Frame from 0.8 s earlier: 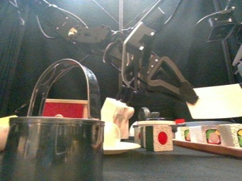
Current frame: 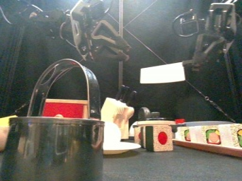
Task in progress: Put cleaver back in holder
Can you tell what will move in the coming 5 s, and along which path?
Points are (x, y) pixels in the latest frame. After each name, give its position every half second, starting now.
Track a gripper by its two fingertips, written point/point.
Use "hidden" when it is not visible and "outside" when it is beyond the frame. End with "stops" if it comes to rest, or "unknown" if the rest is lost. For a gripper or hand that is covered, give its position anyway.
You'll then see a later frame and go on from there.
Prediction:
white cleaver with black handle: (168, 72) (152, 76) (137, 80) (132, 84) (134, 88) (135, 91) (137, 94) (133, 96) (129, 98) (125, 101) (122, 105)
left gripper: (130, 48)/(128, 59) (121, 69)/(115, 78) (111, 90)/(103, 98) (109, 100)/(99, 106) (111, 101)/(102, 108) (113, 101)/(104, 108) (116, 101)/(108, 107) (116, 101)/(108, 107) (116, 101)/(108, 107) (115, 100)/(107, 106) (112, 99)/(105, 104)
right gripper: (194, 64)/(196, 70) (175, 66)/(177, 71) (156, 68)/(159, 71) (149, 71)/(152, 74) (150, 76)/(153, 78) (151, 80)/(155, 82) (154, 81)/(158, 84) (146, 83)/(150, 85) (137, 85)/(141, 87) (129, 83)/(135, 90) (122, 81)/(130, 94)

